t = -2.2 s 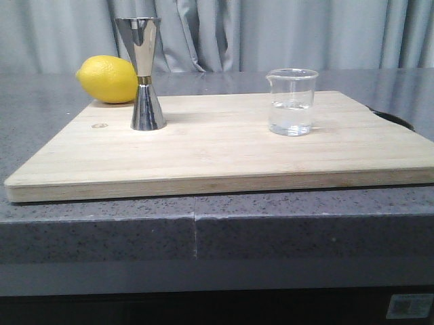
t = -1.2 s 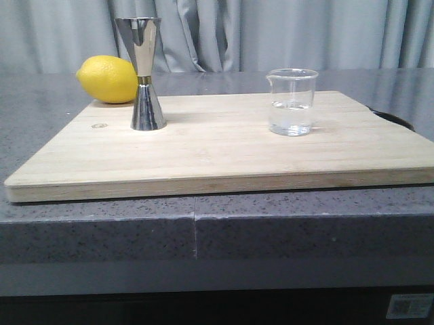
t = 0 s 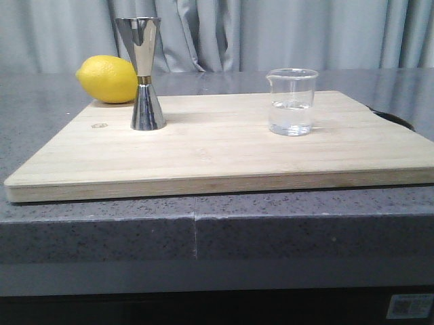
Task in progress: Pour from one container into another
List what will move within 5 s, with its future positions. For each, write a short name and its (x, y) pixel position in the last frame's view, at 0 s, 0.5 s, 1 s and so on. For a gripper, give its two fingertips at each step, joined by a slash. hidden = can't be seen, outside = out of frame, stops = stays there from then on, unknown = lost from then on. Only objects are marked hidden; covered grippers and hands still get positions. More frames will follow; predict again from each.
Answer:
robot's left gripper: outside outside outside outside outside outside outside outside (85, 54)/(96, 51) (113, 61)/(123, 60) (145, 71)/(155, 71)

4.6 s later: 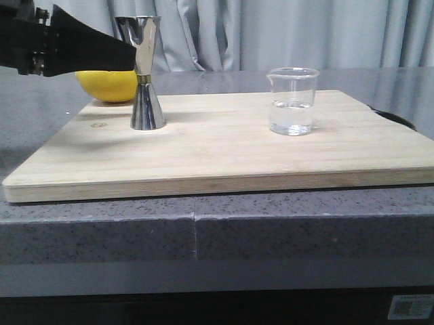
steel double-cone jigger: (143, 73) (143, 73) (143, 73) (143, 73) (144, 73) (145, 71) (146, 71) (146, 66) (148, 60) (150, 56) (150, 56)
robot's left gripper: (121, 59)/(131, 59) (148, 75)/(158, 75) (148, 74)/(158, 75) (151, 75)/(159, 76) (152, 75)/(158, 76) (154, 75)/(158, 76) (154, 75)/(158, 76) (154, 75)/(158, 75) (157, 66)/(160, 66) (159, 62)/(162, 61) (159, 62)/(162, 61)
robot's right gripper: outside outside outside outside outside outside outside outside outside outside (385, 33)/outside

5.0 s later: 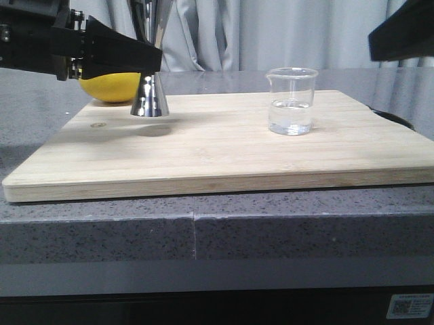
steel double-cone jigger: (150, 56) (150, 53) (151, 52) (154, 52) (159, 53) (161, 53) (161, 53) (161, 53) (168, 54) (177, 55) (185, 56)
robot's left gripper: (159, 62)/(162, 61) (159, 61)/(162, 61) (159, 58)/(162, 58) (159, 58)/(162, 58) (169, 59)/(172, 59) (169, 59)/(172, 59) (169, 59)/(172, 59) (169, 59)/(172, 59) (178, 60)/(181, 60) (189, 61)/(192, 61) (194, 62)/(197, 62)
robot's right gripper: (382, 37)/outside (331, 70)/(391, 61) (289, 96)/(344, 86) (273, 106)/(326, 97) (261, 97)/(313, 89) (272, 98)/(303, 93) (271, 98)/(300, 93) (271, 91)/(300, 86) (262, 49)/(292, 45) outside outside

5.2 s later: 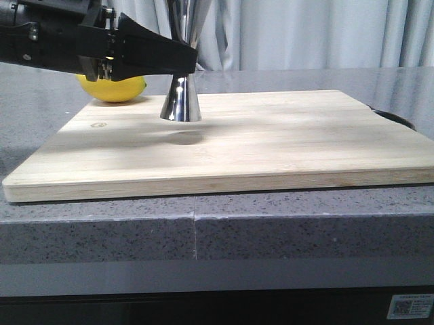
steel double-cone jigger: (185, 56) (185, 56) (186, 56) (191, 56) (196, 57) stops
robot's left gripper: (194, 62)/(197, 62) (194, 62)/(197, 62) (195, 62)/(197, 62) (204, 63)/(207, 63) stops

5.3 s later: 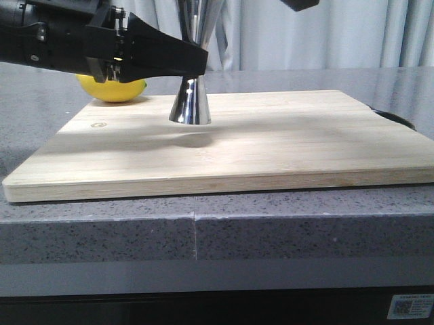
steel double-cone jigger: (196, 57) (196, 57) (199, 57) (203, 58) stops
robot's left gripper: (204, 63)/(207, 63) (204, 63)/(207, 63) (213, 64)/(216, 64) stops

